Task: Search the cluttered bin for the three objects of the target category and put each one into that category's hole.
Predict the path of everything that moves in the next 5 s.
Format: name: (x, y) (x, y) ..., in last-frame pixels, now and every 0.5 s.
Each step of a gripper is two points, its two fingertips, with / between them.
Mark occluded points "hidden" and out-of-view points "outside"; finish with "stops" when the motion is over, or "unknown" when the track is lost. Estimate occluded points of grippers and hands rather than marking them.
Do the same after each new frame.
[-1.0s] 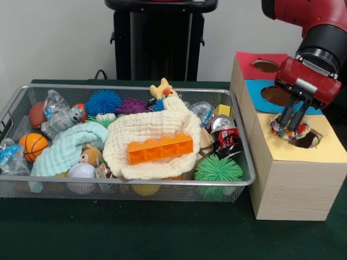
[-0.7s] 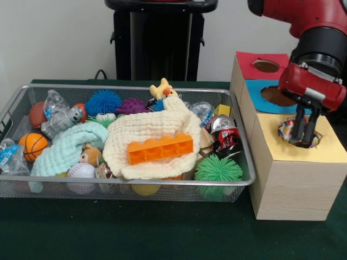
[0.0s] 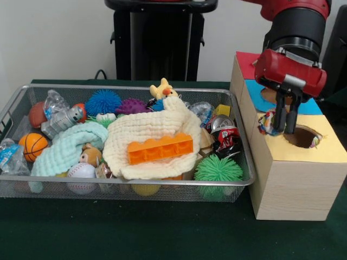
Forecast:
multicolored crumpled paper ball: (273, 123) (299, 120) (309, 118) (304, 122) (304, 124) (304, 124) (303, 125) (305, 132) (307, 136) (309, 136) (311, 134)
gripper: (281, 128)/(281, 128) (306, 125)/(306, 125) (320, 124)/(320, 124) (311, 127)/(311, 127) (309, 129)/(309, 129) (310, 129)/(310, 129) (307, 129)/(307, 129) (299, 137)/(299, 137) (308, 150)/(308, 150) (318, 148)/(318, 148) (327, 144)/(327, 144)

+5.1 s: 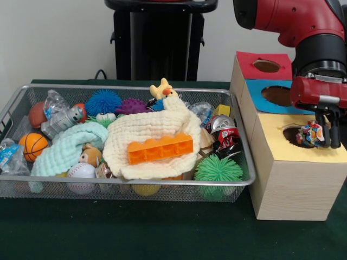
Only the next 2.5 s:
multicolored crumpled paper ball: (311, 134) (310, 133) (306, 135) (304, 134) stops
gripper: (327, 144)/(327, 144) (327, 143)/(327, 143) (318, 144)/(318, 144) (297, 146)/(297, 146) stops

